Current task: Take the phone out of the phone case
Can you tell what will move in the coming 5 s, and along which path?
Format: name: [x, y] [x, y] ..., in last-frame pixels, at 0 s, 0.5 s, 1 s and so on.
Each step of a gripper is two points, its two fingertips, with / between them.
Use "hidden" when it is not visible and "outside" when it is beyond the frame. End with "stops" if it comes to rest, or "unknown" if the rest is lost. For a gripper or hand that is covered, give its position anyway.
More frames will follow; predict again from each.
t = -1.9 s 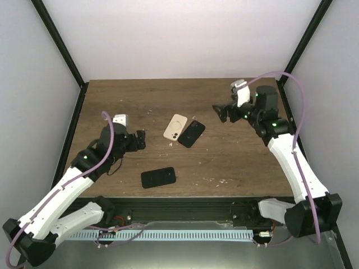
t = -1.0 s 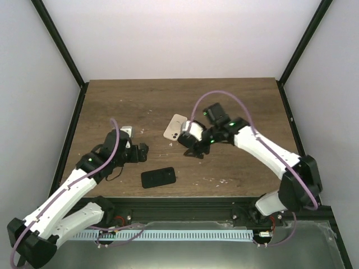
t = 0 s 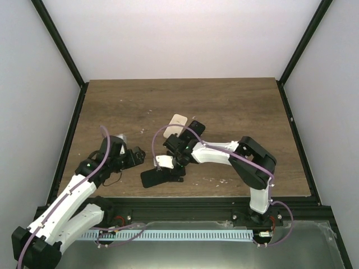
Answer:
black phone: [158, 177] [158, 172] [158, 170] [159, 171] [160, 172] [161, 173] [163, 174] [166, 170] [180, 139] [187, 120] [191, 119]
black phone case: [158, 177] [158, 172] [158, 170] [159, 171] [160, 172] [161, 173] [163, 174] [166, 170] [180, 139] [187, 120] [191, 119]
robot's left gripper: [127, 160]/[145, 154] [142, 162]/[161, 160] [145, 165]/[164, 166] [151, 167]/[169, 169] [152, 168]/[170, 173] [155, 168]/[171, 177] [158, 167]/[173, 177] [161, 165]/[174, 173] [177, 134]/[192, 137] [183, 118]/[195, 120] [189, 118]/[198, 119]
robot's right gripper: [170, 180]/[169, 161] [196, 141]/[205, 123] [210, 139]/[220, 125] [210, 139]/[219, 126] [210, 139]/[219, 126] [210, 139]/[219, 126] [210, 139]/[219, 126] [210, 138]/[219, 125] [210, 139]/[215, 125] [209, 143]/[209, 130] [210, 142]/[212, 126]

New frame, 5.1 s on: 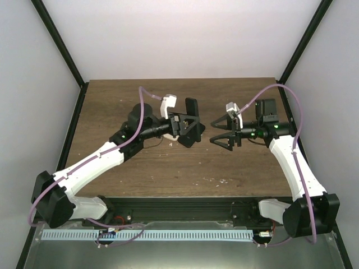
black phone: [193, 119] [196, 120] [196, 118] [198, 115] [200, 113] [197, 117] [183, 146] [184, 152] [187, 148] stops
black phone case: [193, 119] [196, 120] [196, 118] [198, 115] [200, 113] [197, 117] [183, 146] [184, 152] [187, 148] stops
robot's left gripper: [190, 117]/[199, 119] [195, 118]/[200, 123] [191, 116]/[198, 122] [186, 108]/[197, 109] [197, 111]/[200, 111] [197, 111]/[199, 110] [181, 143]/[182, 144] [182, 145]/[182, 147] [185, 140]/[185, 141] [187, 138]/[187, 139] [188, 140]/[188, 141]
robot's right gripper: [210, 141]/[211, 125] [196, 145]/[191, 133] [194, 141]/[192, 131] [194, 135]/[202, 124] [198, 133]/[208, 122] [198, 134]/[209, 121] [198, 154]/[200, 138] [200, 165]/[198, 155] [199, 166]/[198, 159] [201, 169]/[199, 163] [200, 169]/[198, 164]

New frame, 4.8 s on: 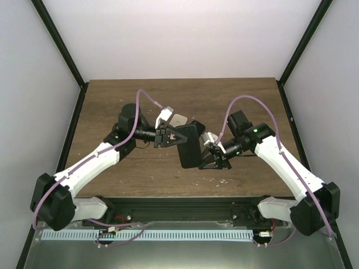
robot's left gripper: [187, 139]/[187, 140] [189, 141]/[189, 141] [189, 140]/[188, 141] [189, 140]/[188, 141] [190, 140]/[189, 140] [189, 133]/[189, 134] [189, 136]/[189, 137] [192, 132]/[192, 132] [193, 141]/[195, 142] [181, 134]/[185, 135] [188, 128]/[188, 128]
robot's right gripper: [199, 168]/[197, 163] [200, 171]/[199, 165] [200, 169]/[199, 164] [201, 170]/[199, 165] [198, 168]/[197, 164] [198, 159]/[197, 154] [196, 155]/[196, 149] [195, 149]/[195, 148] [195, 151]/[195, 151] [195, 153]/[195, 152] [196, 155]/[196, 154]

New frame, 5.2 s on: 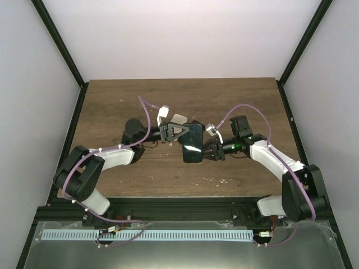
black phone: [192, 143] [191, 138] [193, 138] [204, 136] [222, 137] [223, 138] [223, 139] [222, 141] [221, 141] [219, 140] [216, 140]
black phone case: [192, 143] [191, 138] [193, 138] [204, 136] [222, 137] [223, 138] [223, 139] [222, 141] [221, 141] [220, 139] [217, 139]
robot's left gripper: [189, 128]/[189, 128] [187, 124]/[186, 125] [178, 121]/[181, 120] [175, 138]/[184, 141] [182, 147]/[191, 154] [203, 145]/[212, 152] [217, 144]/[223, 151] [218, 149]/[222, 154] [217, 146]/[221, 150] [216, 144]/[217, 145] [211, 144]/[212, 145]
robot's right gripper: [196, 155]/[196, 152] [195, 150]/[195, 149] [196, 150]/[196, 149] [207, 139]/[208, 140] [224, 146]/[225, 147] [224, 146]/[224, 147] [223, 149]/[224, 150] [222, 149]/[223, 149] [221, 148]/[222, 149] [219, 146]/[220, 146] [216, 145]/[217, 146]

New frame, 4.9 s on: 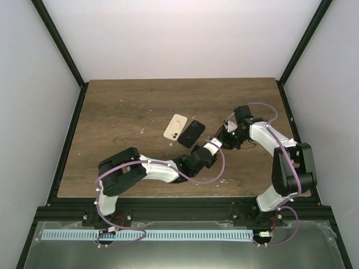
black phone: [217, 140] [214, 140] [197, 146] [196, 146] [198, 147] [198, 147] [206, 138] [211, 132] [213, 129] [209, 128] [207, 127]
black phone case: [218, 139] [215, 138] [231, 129] [246, 119] [247, 126] [253, 126] stops
robot's left gripper: [212, 144]/[213, 145] [207, 145]/[208, 146] [192, 151]/[193, 152] [190, 151]/[191, 152] [192, 153]/[192, 154] [192, 153]/[192, 153] [198, 149]/[199, 149] [209, 137]/[210, 137] [215, 133]/[216, 133] [210, 135]/[211, 136] [206, 134]/[206, 134]
robot's right gripper: [217, 145]/[218, 146] [215, 145]/[216, 146] [234, 138]/[235, 138] [250, 127]/[251, 126] [252, 135]/[253, 135] [259, 134]/[260, 134] [266, 129]/[272, 129] [254, 134]/[260, 135] [253, 131]/[259, 131] stops

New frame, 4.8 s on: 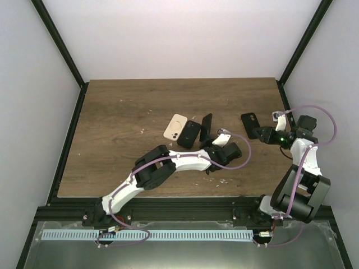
black phone with rear cameras showing: [189, 134] [188, 134] [188, 134] [188, 134] [188, 134] [188, 134] [188, 134] [186, 137] [172, 155] [166, 162] [171, 155]
robot's left gripper: [206, 135]/[207, 135] [209, 134]/[210, 134] [204, 135]/[215, 143] [178, 131]/[195, 139] [175, 145]/[192, 152] [178, 137]/[195, 144] [182, 127]/[197, 133] [183, 127]/[196, 132] [164, 151]/[178, 158] [161, 153]/[177, 161] [163, 154]/[176, 161]
robot's right gripper: [253, 130]/[259, 131] [253, 131]/[258, 132] [253, 130]/[259, 131] [234, 127]/[245, 121] [233, 129]/[245, 121] [233, 130]/[245, 122] [233, 130]/[244, 123] stops

